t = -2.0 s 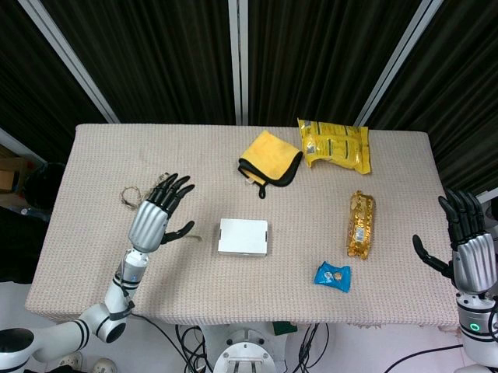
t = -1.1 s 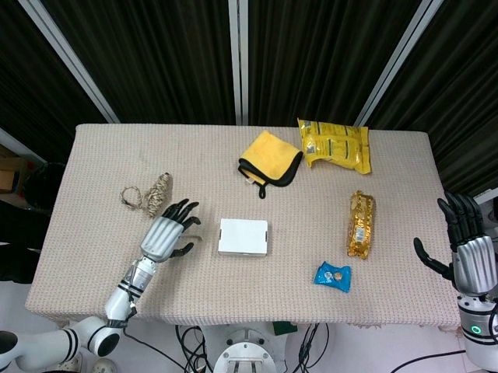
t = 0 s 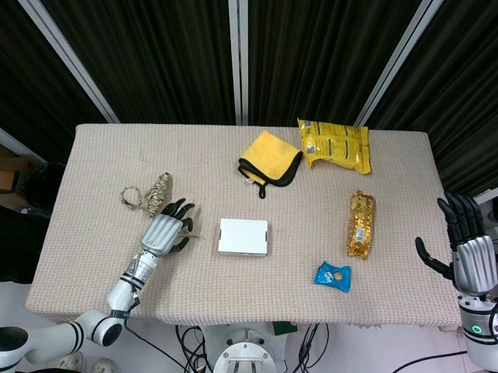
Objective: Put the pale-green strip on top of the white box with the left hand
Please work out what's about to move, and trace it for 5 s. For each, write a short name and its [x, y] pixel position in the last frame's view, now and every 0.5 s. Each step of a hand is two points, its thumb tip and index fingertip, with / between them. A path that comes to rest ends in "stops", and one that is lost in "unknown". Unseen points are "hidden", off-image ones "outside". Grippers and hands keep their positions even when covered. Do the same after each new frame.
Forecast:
pale-green paper strip: [188, 235] [188, 235] [187, 235] [190, 234] [214, 235] [229, 238] [234, 240] [237, 240] [242, 239] stops
left robot hand: [188, 238]/[190, 230] [188, 236]/[188, 233] [188, 235]/[188, 233] [191, 233]/[192, 230] [216, 236]/[217, 234] [230, 238]/[232, 235] [234, 237]/[241, 229] [236, 235]/[253, 215] [238, 239]/[256, 212] [236, 238]/[252, 209] [227, 259]/[243, 228]
right robot hand: [418, 239]/[439, 200] [418, 239]/[438, 200] [417, 239]/[437, 200] [417, 238]/[439, 200] [429, 237]/[455, 200] [441, 236]/[470, 199] [442, 236]/[472, 198] [441, 235]/[472, 197] [443, 235]/[473, 197] [442, 234]/[472, 197] [437, 236]/[464, 198]

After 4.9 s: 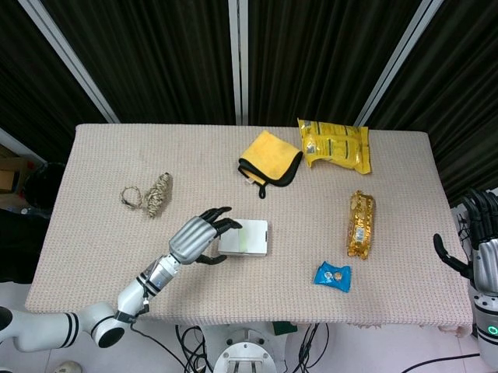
left robot hand: [226, 256]/[241, 227] [232, 273]/[251, 231] [236, 268]/[254, 227] [235, 266]/[252, 225] [234, 265]/[251, 224] [235, 265]/[251, 224] [237, 269]/[255, 227] [237, 281]/[257, 239] [238, 284]/[258, 242] stops

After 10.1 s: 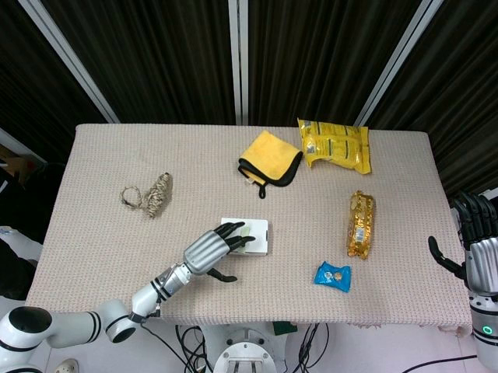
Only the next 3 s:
left robot hand: [237, 278]/[254, 239] [237, 284]/[256, 244] [236, 285]/[255, 245] [235, 286]/[254, 246] [235, 282]/[254, 242] [191, 253]/[198, 209] [128, 239]/[121, 194]
right robot hand: [431, 238]/[455, 200] [430, 238]/[452, 200] [430, 238]/[453, 200] [430, 238]/[452, 200] [431, 238]/[455, 200] [437, 243]/[459, 204] [449, 255]/[461, 209]

